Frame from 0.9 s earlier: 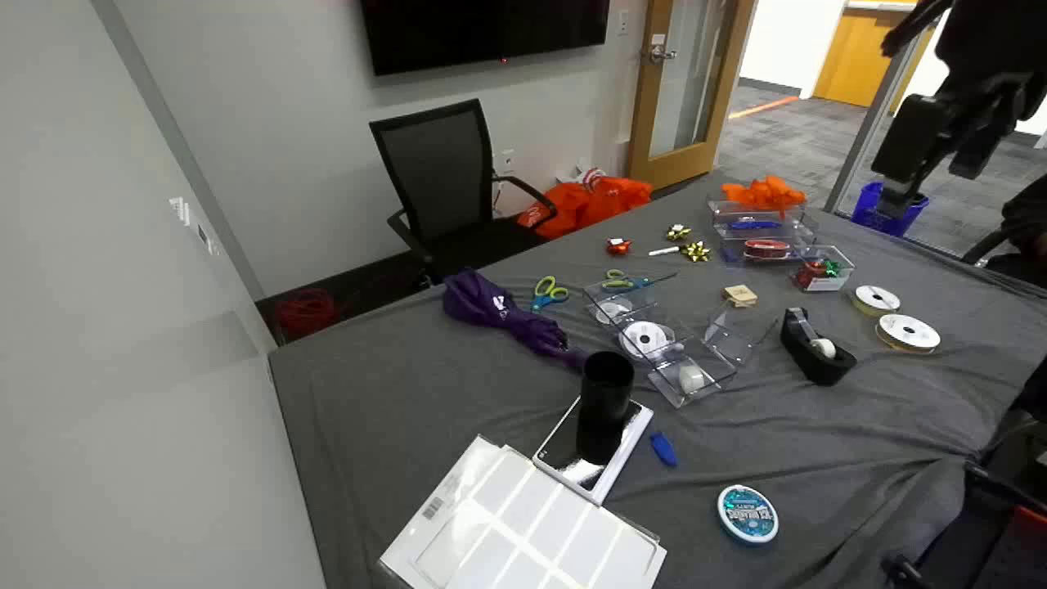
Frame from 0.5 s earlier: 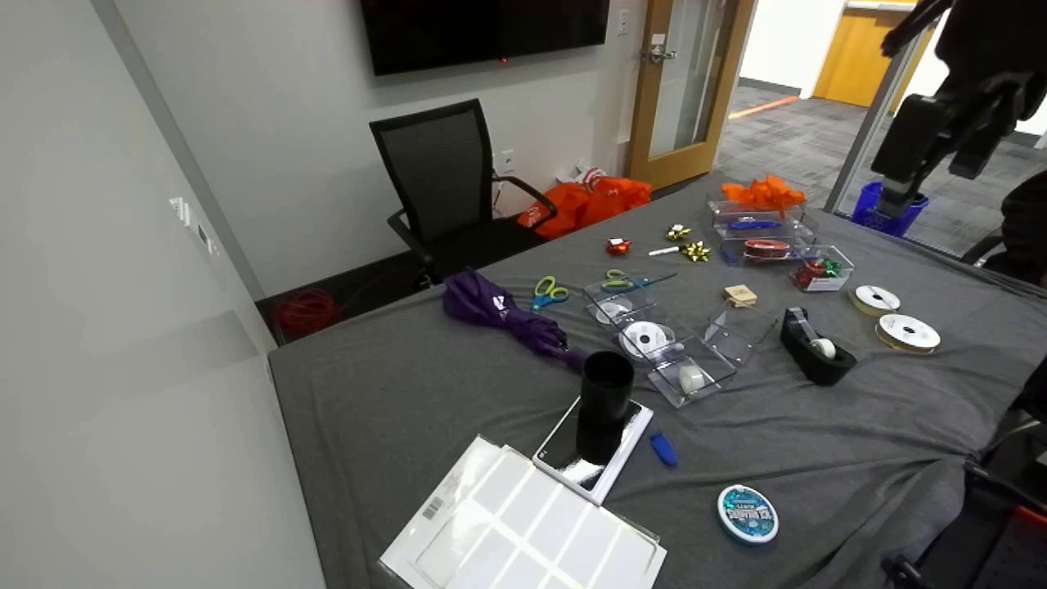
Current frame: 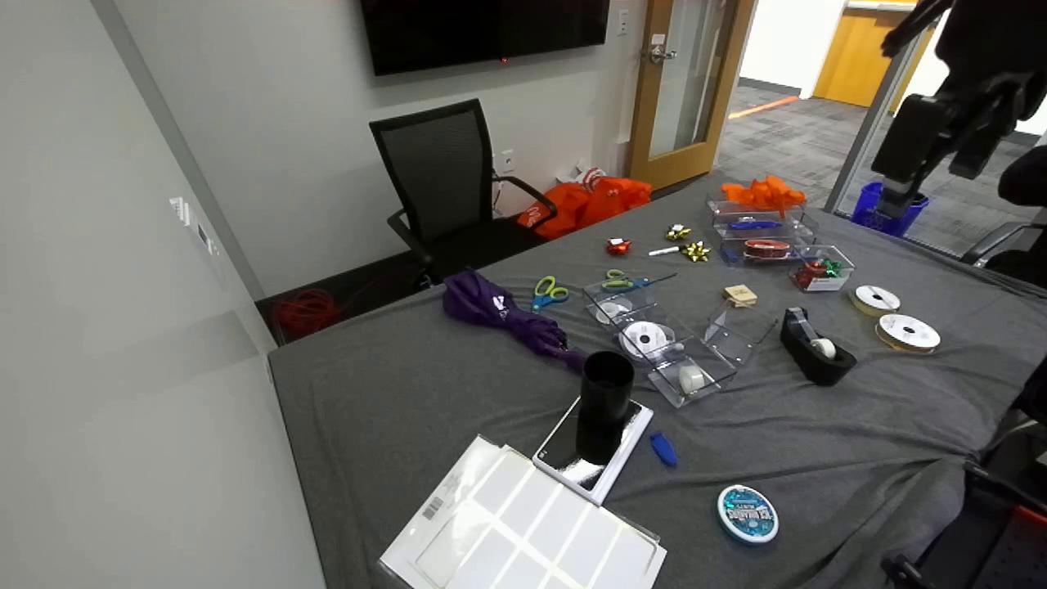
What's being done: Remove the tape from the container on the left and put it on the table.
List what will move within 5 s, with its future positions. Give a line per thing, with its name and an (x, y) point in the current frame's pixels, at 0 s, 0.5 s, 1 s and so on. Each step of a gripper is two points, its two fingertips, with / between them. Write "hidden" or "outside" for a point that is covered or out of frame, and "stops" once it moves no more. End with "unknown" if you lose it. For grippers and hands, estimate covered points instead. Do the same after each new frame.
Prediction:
gripper: (955, 169)/(890, 205) (930, 173)/(866, 204) (814, 218)/(759, 234) (760, 280)/(712, 294) (745, 290)/(699, 301) (733, 299)/(687, 307) (710, 334)/(664, 337) (713, 349)/(667, 354) (712, 355)/(676, 360) (702, 368)/(690, 370) (704, 377)/(692, 380)

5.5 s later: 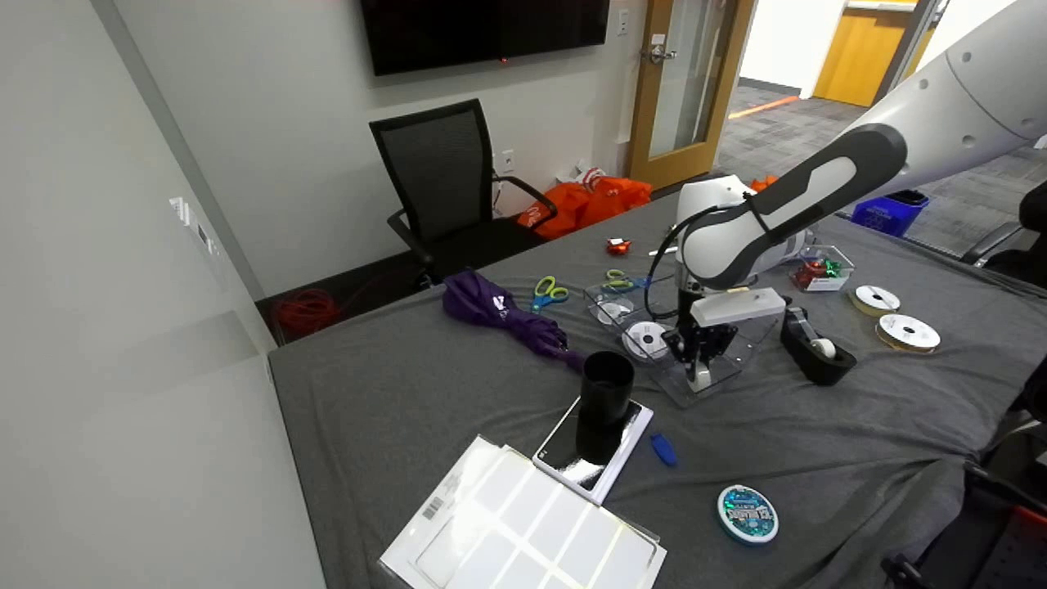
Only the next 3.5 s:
small white tape roll: (699, 376) (705, 352) (796, 354) (884, 370) (910, 384) (903, 381) (884, 388) (867, 394)
gripper: (702, 375)/(692, 377) (701, 350)/(691, 352) (799, 347)/(789, 353) (879, 363)/(871, 371) (908, 378)/(900, 390) (898, 368)/(873, 398) (880, 361)/(850, 394) (873, 366)/(844, 398)

